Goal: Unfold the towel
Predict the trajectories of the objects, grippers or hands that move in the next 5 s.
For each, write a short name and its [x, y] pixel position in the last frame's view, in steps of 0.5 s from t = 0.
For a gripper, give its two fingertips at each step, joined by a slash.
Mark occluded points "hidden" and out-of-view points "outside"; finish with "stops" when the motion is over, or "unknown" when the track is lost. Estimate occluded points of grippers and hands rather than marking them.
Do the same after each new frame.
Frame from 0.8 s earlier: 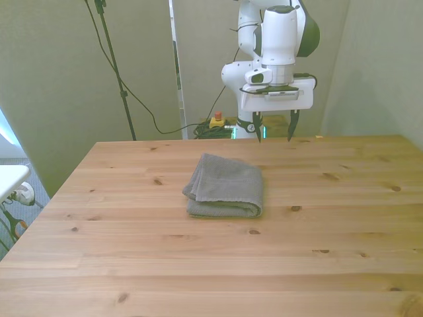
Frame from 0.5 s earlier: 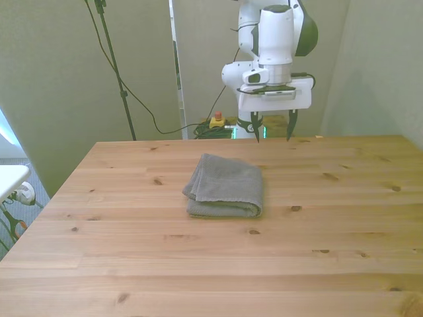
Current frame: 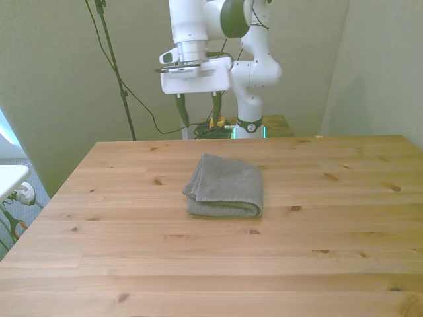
gray towel: [225, 187] [225, 187] [225, 187] [225, 187] [225, 187] [225, 187] [225, 187] [226, 185] [242, 187] [257, 186] [270, 186]
gripper: [196, 124]/[222, 124] [174, 146]/[197, 143] [187, 166]/[211, 159] [201, 166]/[224, 157] [200, 166]/[223, 156] [205, 165]/[219, 158] [209, 162]/[213, 160] [218, 153]/[218, 153] [286, 146]/[286, 146] [307, 149]/[307, 149] [306, 148]/[306, 147]

